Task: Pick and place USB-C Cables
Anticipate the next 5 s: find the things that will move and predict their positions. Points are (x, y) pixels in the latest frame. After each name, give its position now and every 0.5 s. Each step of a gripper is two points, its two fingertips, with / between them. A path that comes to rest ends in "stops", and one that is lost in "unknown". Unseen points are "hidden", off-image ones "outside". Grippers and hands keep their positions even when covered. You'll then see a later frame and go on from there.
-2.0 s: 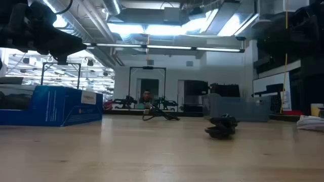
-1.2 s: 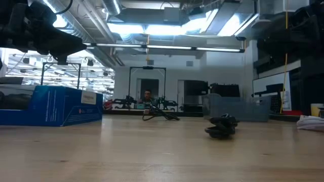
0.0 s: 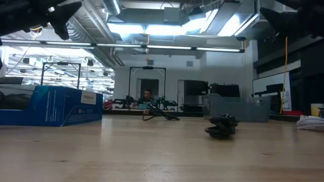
white coiled cable: (312, 123) (312, 123) (312, 123) (312, 123) (312, 123) (312, 123) (312, 123) (312, 123) (312, 123) (307, 120) (302, 117)
robot's left gripper: (81, 4)/outside outside outside (104, 27)/(100, 16) (108, 36)/(104, 28) (113, 41)/(111, 36) (115, 40)/(113, 35) (116, 39)/(113, 35) (116, 39)/(114, 35) (117, 40)/(116, 36) (118, 40)/(117, 36)
robot's right gripper: outside/(258, 7) outside/(257, 8) (261, 9)/(252, 23) outside (217, 9)/(216, 23) (274, 67)/(283, 73) (309, 89)/(320, 92) outside outside outside outside

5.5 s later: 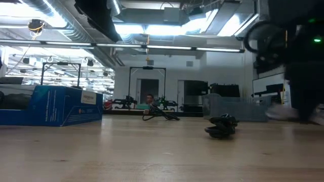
white coiled cable: (298, 114) (262, 81) (235, 81) (223, 98) (223, 109) (223, 115) (223, 115) (220, 115) (218, 115) (217, 115) (215, 115)
translucent plastic bin: (236, 108) (236, 108) (236, 108) (235, 107) (232, 107) (230, 107) (230, 107) (228, 108) (227, 108) stops
robot's right gripper: (294, 116)/(294, 115) (233, 56)/(234, 55) (228, 86)/(229, 85) (218, 90)/(222, 85) (219, 90)/(224, 91) (232, 74)/(235, 78) (219, 95)/(223, 96) (216, 98)/(222, 96) (222, 94)/(227, 92) (252, 109)/(256, 107) (252, 111)/(257, 107)

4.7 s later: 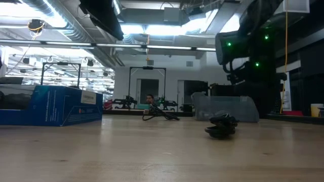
thin black looped cable: (160, 113) (160, 113) (160, 113) (160, 113) (160, 113) (160, 113) (162, 114) (168, 117) (186, 93) (218, 47) (225, 82)
robot's left gripper: (123, 38)/(123, 35) (123, 38)/(123, 35) (123, 38)/(123, 35) (117, 32)/(119, 32) (110, 25)/(110, 24) (97, 30)/(94, 29) (96, 31)/(94, 30) (96, 31)/(95, 29) (96, 30)/(95, 29) (97, 30)/(95, 28) (99, 29)/(98, 27)
robot's right gripper: (258, 114)/(263, 111) (253, 111)/(258, 108) (253, 112)/(258, 116) (158, 43)/(163, 48) (160, 47)/(163, 50) (153, 84)/(154, 87) (155, 108)/(155, 107) (156, 115)/(157, 115) (151, 85)/(151, 85) (205, 46)/(205, 46) (210, 80)/(211, 79)

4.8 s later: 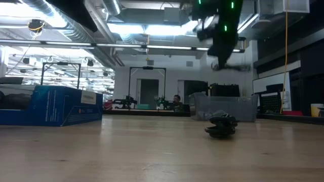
thin black looped cable: (230, 67) (224, 96) (225, 111) stops
robot's right gripper: (218, 66)/(218, 66) (208, 82)/(209, 81) (212, 69)/(213, 71) (289, 80)/(289, 84) outside outside outside outside outside outside outside

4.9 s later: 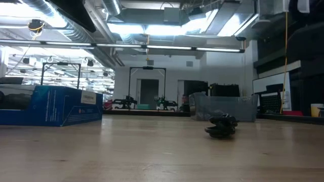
white coiled cable: hidden hidden (298, 68) (218, 43) (223, 90) (222, 99) (222, 108) (222, 112) stops
robot's right gripper: outside outside (300, 71)/(303, 71) (210, 43)/(211, 42) (216, 97)/(218, 96) (212, 90)/(216, 88) (197, 66)/(202, 69) (213, 92)/(205, 91) (228, 110)/(217, 107) (231, 125)/(220, 120) (228, 132)/(225, 129)

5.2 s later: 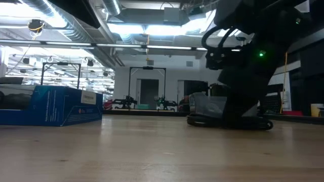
white coiled cable: (222, 112) (222, 112) (222, 112) (222, 112) (225, 113) (228, 114) stops
thick black bundled cable: (229, 122) (230, 78) (230, 50) (227, 80) (225, 100) (225, 107) stops
dark braided cable: hidden hidden hidden hidden hidden hidden hidden hidden (143, 117) (177, 117) (177, 116)
robot's left gripper: (100, 25)/(96, 24) (100, 26)/(96, 24) (100, 26)/(96, 24) (100, 26)/(96, 24) (100, 26)/(96, 24) (105, 17)/(103, 10) outside outside (105, 67)/(95, 51) outside (45, 28)/(31, 21)
robot's right gripper: (223, 127)/(224, 126) (207, 39)/(208, 38) (232, 58)/(233, 57) (218, 88)/(219, 86) (209, 79)/(216, 80) (236, 66)/(240, 73) (270, 72)/(275, 78) (277, 73)/(280, 80) (294, 73)/(294, 81) (242, 32)/(246, 52) outside/(173, 7)

